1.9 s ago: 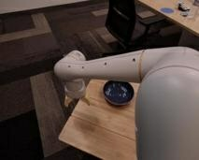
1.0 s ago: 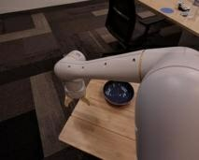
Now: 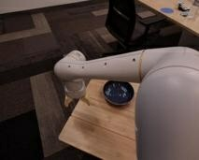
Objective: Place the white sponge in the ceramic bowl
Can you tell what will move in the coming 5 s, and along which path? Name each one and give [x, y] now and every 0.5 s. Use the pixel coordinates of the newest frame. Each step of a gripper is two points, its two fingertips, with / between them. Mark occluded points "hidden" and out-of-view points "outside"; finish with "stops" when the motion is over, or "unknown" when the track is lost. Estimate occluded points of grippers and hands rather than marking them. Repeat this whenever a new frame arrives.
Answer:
robot's right gripper: [70, 104]/[90, 102] [81, 99]/[100, 98] [96, 97]/[115, 95] [104, 95]/[124, 95] [131, 97]/[153, 95] [144, 99]/[168, 96] [156, 101]/[181, 97] [169, 105]/[191, 98] [182, 113]/outside [182, 114]/outside [187, 116]/outside

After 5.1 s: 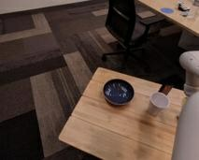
white sponge: hidden hidden hidden [187, 123] [187, 123] [187, 123] [187, 123] [187, 123] [187, 123] [187, 122] [189, 116]
robot's right gripper: [186, 116]/outside [186, 116]/outside [184, 109]/[197, 102] [186, 115]/outside [188, 116]/outside [185, 118]/[197, 111] [181, 121]/[196, 114] [181, 121]/[195, 114] [181, 123]/[196, 115] [185, 122]/[192, 118] [189, 113]/[191, 113]

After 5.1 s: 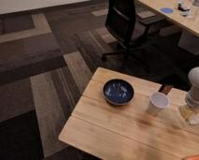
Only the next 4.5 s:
white sponge: [189, 115] [188, 114] [185, 110] [171, 105] [159, 101] [148, 95] [135, 89] [127, 86] [122, 85] [122, 85]
robot's right gripper: [189, 112]/[191, 111] [189, 111]/[190, 110] [184, 105]/[185, 104] [161, 99]/[162, 98] [160, 99]/[160, 98] [136, 86]/[137, 85] [136, 86]/[136, 84] [122, 82]/[122, 81] [120, 85]/[120, 78] [120, 91]/[120, 71]

